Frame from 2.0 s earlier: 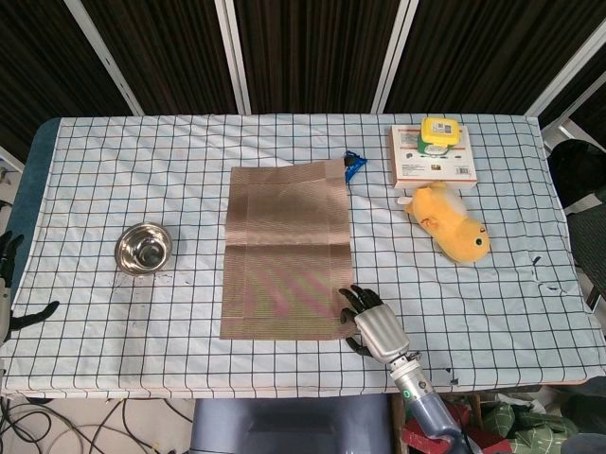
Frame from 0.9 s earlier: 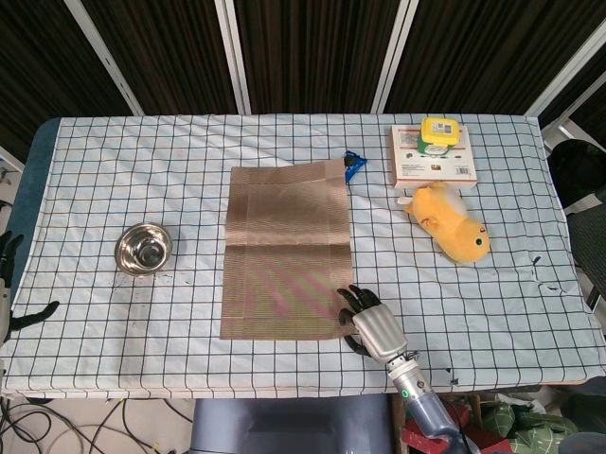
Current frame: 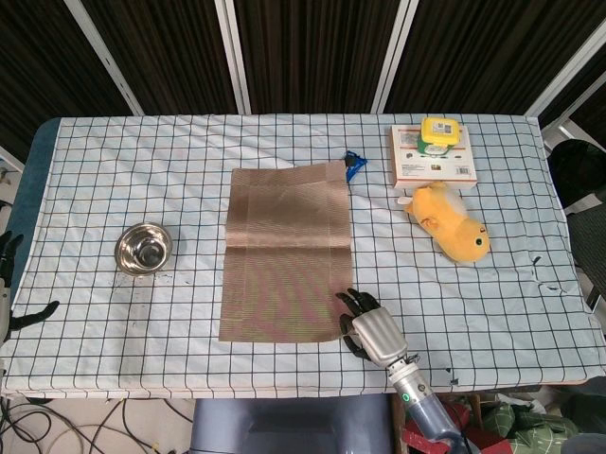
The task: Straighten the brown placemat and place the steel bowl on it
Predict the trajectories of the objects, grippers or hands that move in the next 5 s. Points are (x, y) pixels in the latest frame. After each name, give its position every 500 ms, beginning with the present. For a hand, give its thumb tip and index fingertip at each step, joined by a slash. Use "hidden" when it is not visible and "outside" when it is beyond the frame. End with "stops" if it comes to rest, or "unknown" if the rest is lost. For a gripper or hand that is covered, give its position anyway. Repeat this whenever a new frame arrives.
brown placemat: (287, 253) (295, 268) (317, 267) (344, 266) (375, 270) (378, 274) stops
left robot hand: (57, 303)/(22, 236) (61, 305)/(26, 237) (62, 305)/(27, 237) (61, 305)/(26, 237) (61, 305)/(26, 237) (62, 305)/(28, 238) (62, 305)/(30, 237) (89, 297)/(78, 228) (158, 285)/(179, 224) (222, 291)/(255, 243) (249, 287)/(283, 242)
right robot hand: (345, 336)/(344, 330) (360, 348)/(358, 341) (408, 311)/(408, 304) (444, 268)/(443, 254) (474, 241)/(473, 224) (480, 255)/(473, 203) (502, 278)/(514, 213) (540, 290)/(573, 226) (545, 290)/(585, 227) (538, 291)/(580, 228) (534, 290)/(577, 228)

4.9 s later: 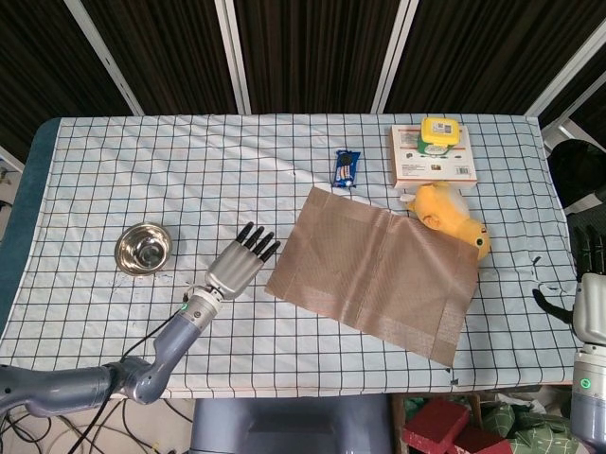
brown placemat: (377, 274) (377, 274) (377, 274) (378, 274) (378, 274) (378, 274) (378, 274) (370, 276) (322, 279) (331, 292) (335, 297)
left robot hand: (244, 288)/(279, 242) (266, 284)/(295, 243) (275, 288)/(304, 248) (288, 288)/(316, 251) (295, 292)/(322, 262) (296, 288)/(312, 269) (294, 286)/(307, 268) (278, 280)/(293, 262) (225, 270)/(240, 252) (257, 322)/(273, 305) (258, 344)/(275, 331)

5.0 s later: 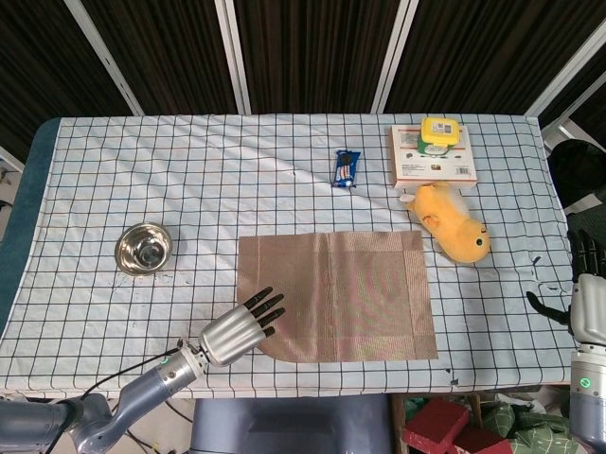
brown placemat: (335, 297) (329, 301) (326, 304) stops
steel bowl: (143, 249) (143, 249) (143, 249) (143, 249) (143, 249) (143, 249) (143, 249) (143, 249) (143, 249) (147, 247) (164, 241)
left robot hand: (258, 344)/(275, 331) (248, 350)/(265, 336) (243, 352)/(260, 338) (238, 357)/(265, 335) (219, 354)/(259, 317) (183, 315)/(214, 274) (143, 281)/(156, 240) (143, 287)/(153, 247) (142, 283)/(147, 241) (147, 272)/(154, 244) (156, 249)/(156, 235)

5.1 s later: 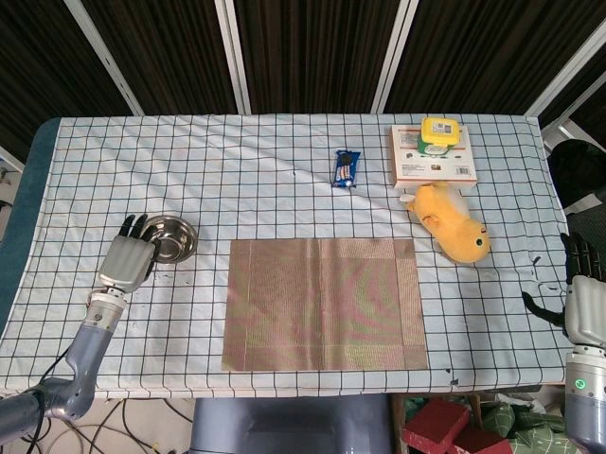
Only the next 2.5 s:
steel bowl: (168, 239) (229, 231) (298, 268) (304, 298) stops
left robot hand: (157, 244)/(156, 233) (216, 237)/(217, 223) (287, 270)/(292, 253) (297, 291)/(303, 278) (250, 305)/(279, 257) (133, 297)/(140, 231)

